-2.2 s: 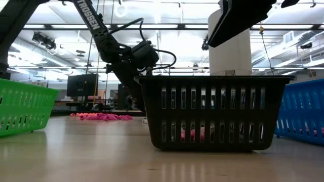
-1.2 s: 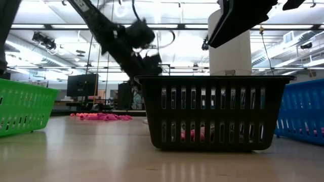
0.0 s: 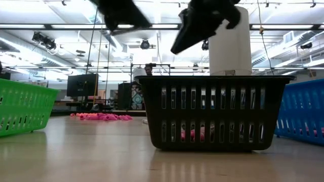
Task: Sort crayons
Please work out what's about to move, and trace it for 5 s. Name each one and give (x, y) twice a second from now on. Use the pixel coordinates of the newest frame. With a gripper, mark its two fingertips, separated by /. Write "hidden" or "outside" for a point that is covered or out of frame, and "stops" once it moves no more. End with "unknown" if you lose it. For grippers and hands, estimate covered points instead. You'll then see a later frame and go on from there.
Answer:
gray crayon: (129, 29) (142, 1) hidden hidden hidden hidden (181, 7) (203, 16) (280, 47) hidden hidden
robot's left gripper: (148, 27)/(149, 26) outside outside outside outside outside outside (189, 4)/(192, 1) (174, 45)/(175, 44) (168, 55)/(167, 56) (167, 50)/(162, 53)
robot's right gripper: (176, 51)/(173, 51) (171, 30)/(170, 31) (176, 2)/(176, 6) (175, 5)/(175, 9) outside outside outside (187, 23)/(186, 25) (293, 65)/(292, 66) outside outside

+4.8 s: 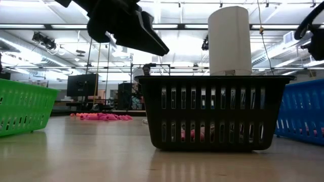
robot's left gripper: (168, 52)/(164, 54) (167, 51)/(162, 54) (167, 52)/(164, 54) (165, 63)/(164, 63) (168, 64)/(168, 64) (169, 68)/(170, 69) stops
robot's right gripper: outside outside outside (270, 67)/(270, 69) (233, 78)/(234, 79) (219, 99)/(219, 98) (220, 110)/(219, 110) (223, 114)/(221, 113) (232, 119)/(229, 119) (238, 124)/(235, 123) (241, 125)/(240, 124)

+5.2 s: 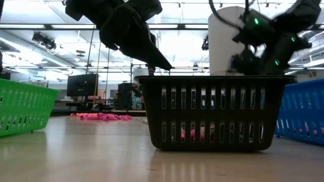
pink crayon: hidden (208, 54) (202, 91) (199, 103) (180, 133) stops
robot's left gripper: (170, 68)/(169, 68) (155, 82)/(151, 83) (143, 83)/(137, 85) (139, 74)/(131, 75) (142, 73)/(134, 73) (158, 65)/(156, 64) (162, 86)/(164, 87) (157, 93)/(158, 95) (152, 94)/(152, 96) (153, 92)/(153, 94) (151, 92)/(150, 94)
robot's right gripper: (239, 118)/(238, 118) (218, 57)/(216, 59) (211, 82)/(207, 82) (213, 91)/(205, 90) (207, 74)/(197, 71) (221, 80)/(216, 77) (206, 69)/(204, 66) (202, 89)/(199, 87) (193, 93)/(191, 92) (193, 109)/(189, 108) (200, 115)/(196, 114)

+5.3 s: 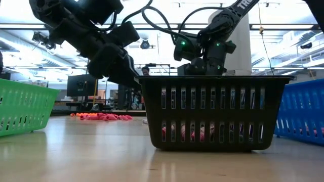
pink crayon: hidden hidden hidden (210, 71) (219, 56) (206, 43) (200, 64) (206, 110) (204, 119) (202, 128) (200, 133)
robot's right gripper: (202, 124)/(198, 124) (201, 124)/(200, 124) (197, 93)/(196, 93) (201, 71)/(200, 72) (222, 58)/(220, 59) (200, 15)/(198, 17) (186, 46)/(184, 47) (192, 90)/(186, 89) (187, 77)/(181, 76) (191, 98)/(189, 97) (214, 114)/(211, 113)

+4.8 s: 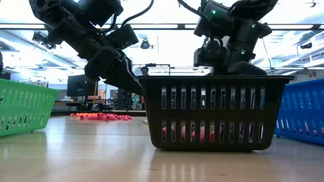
pink crayon: hidden hidden hidden hidden hidden (217, 44) (211, 36) (206, 35) (204, 75) (203, 115) (202, 130)
robot's left gripper: (145, 91)/(143, 93) (145, 91)/(143, 93) (145, 91)/(143, 93) (145, 91)/(143, 93) (144, 91)/(143, 93) (145, 91)/(143, 93) (145, 91)/(143, 93) (145, 90)/(144, 92) (146, 89)/(145, 91) (146, 90)/(145, 92) (150, 85)/(149, 86)
robot's right gripper: (214, 114)/(211, 113) (219, 121)/(215, 120) (221, 124)/(219, 124) (222, 122)/(221, 121) (223, 90)/(222, 90) (232, 53)/(231, 54) (251, 39)/(250, 41) (228, 47)/(225, 48) (218, 75)/(215, 75) (224, 94)/(214, 93) (188, 68)/(182, 67)

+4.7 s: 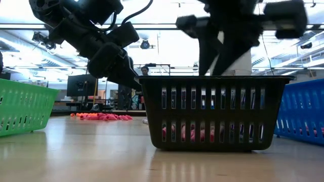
robot's left gripper: (147, 89)/(146, 90) (149, 85)/(149, 86) (151, 83)/(150, 85) (145, 88)/(143, 89) (145, 87)/(143, 88) (146, 86)/(144, 87) (145, 86)/(144, 88) (145, 86)/(144, 88) (145, 86)/(143, 88) (145, 86)/(144, 88) (144, 91)/(142, 93)
robot's right gripper: (213, 79)/(203, 76) (178, 86)/(174, 85) (176, 106)/(174, 105) (176, 107)/(174, 107) (174, 103)/(171, 103) (175, 117)/(173, 115) (180, 123)/(178, 122) (181, 123)/(180, 123) (185, 97)/(184, 97) (192, 61)/(188, 62) (202, 73)/(197, 74)

